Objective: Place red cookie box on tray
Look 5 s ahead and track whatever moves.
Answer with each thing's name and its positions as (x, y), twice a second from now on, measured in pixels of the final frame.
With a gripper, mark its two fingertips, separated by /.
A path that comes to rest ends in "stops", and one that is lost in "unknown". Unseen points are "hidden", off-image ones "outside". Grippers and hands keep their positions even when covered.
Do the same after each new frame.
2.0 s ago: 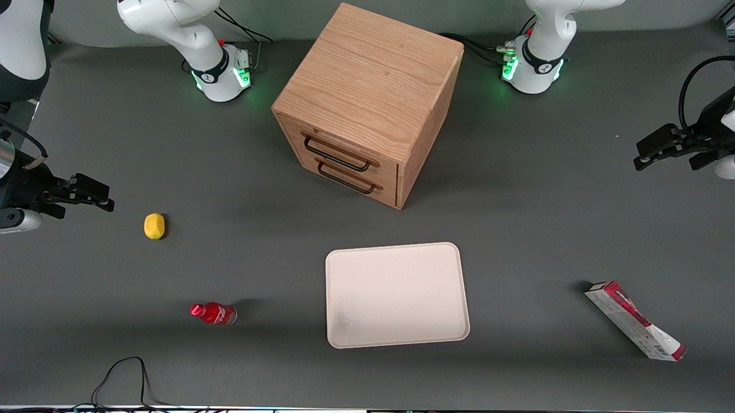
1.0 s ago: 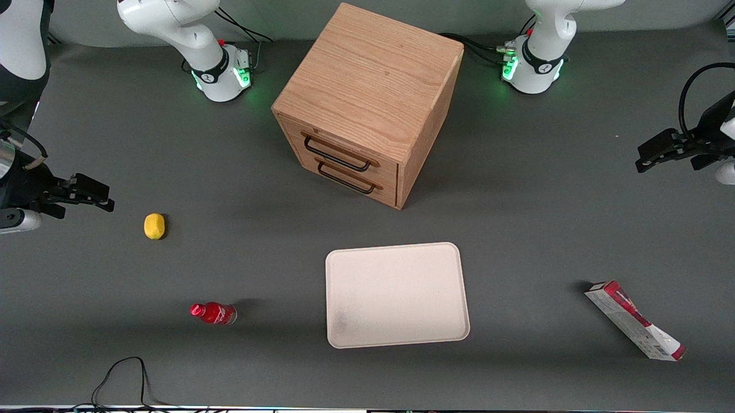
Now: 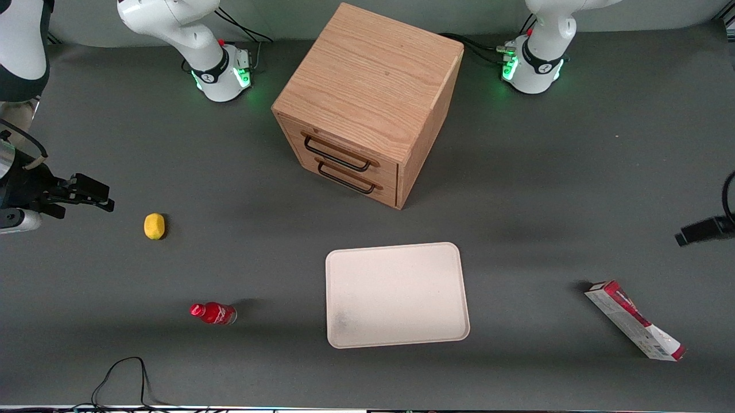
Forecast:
red and white cookie box: (634, 320) (634, 320) (634, 320) (634, 320) (634, 320) (642, 315) (674, 297) (712, 262) (689, 242) (576, 226) (516, 236)
gripper: (680, 242)/(727, 234) (713, 284)/outside (696, 300)/(732, 283) (648, 329)/(677, 312) (624, 331)/(648, 317) (631, 324)/(634, 322) (648, 311)/(649, 310) (716, 269)/(718, 268) (709, 246)/(712, 245) (562, 233)/(565, 233) (488, 216)/(491, 216)

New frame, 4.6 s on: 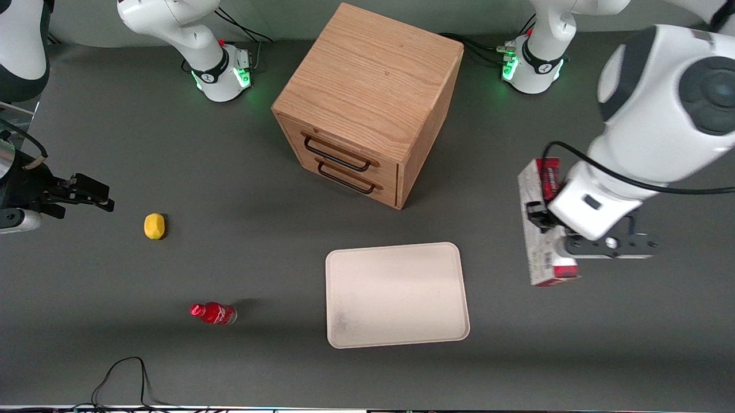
red and white cookie box: (548, 223) (508, 239) (469, 255) (457, 270) (454, 284) stops
gripper: (542, 228)/(545, 228) (479, 217)/(482, 217) (460, 258)/(462, 258) (448, 282)/(450, 282) (451, 288)/(453, 288) (444, 290)/(467, 289) (454, 270)/(493, 266) (505, 213)/(554, 209) (610, 194)/(665, 194) (644, 197)/(697, 195) (639, 192)/(692, 190)

